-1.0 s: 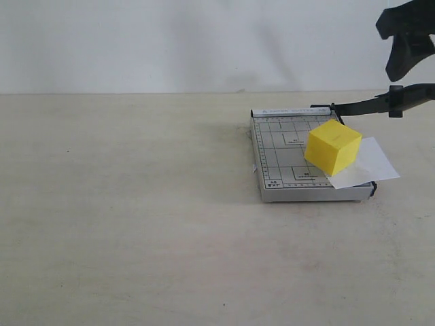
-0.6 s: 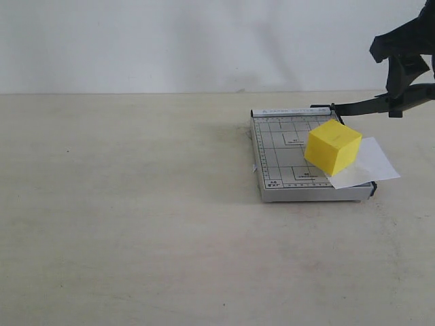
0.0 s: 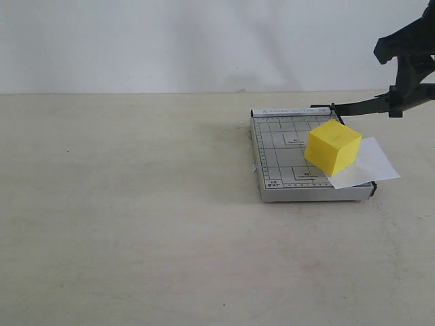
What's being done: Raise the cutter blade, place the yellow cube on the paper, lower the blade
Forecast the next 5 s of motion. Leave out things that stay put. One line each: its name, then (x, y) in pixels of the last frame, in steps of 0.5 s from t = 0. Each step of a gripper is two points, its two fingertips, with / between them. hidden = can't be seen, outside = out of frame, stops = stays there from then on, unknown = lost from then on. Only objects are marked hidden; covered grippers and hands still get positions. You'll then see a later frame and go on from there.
black cutter blade arm with handle: (390, 102) (390, 102) (390, 102) (387, 123) (384, 145) (381, 165) stops
robot's right gripper: (431, 75)/outside (419, 85)/outside (421, 85)/outside outside (431, 147)/outside (413, 199)/(431, 197) (411, 229)/(425, 227) (416, 227)/(429, 226) (420, 215)/outside (417, 151)/outside outside

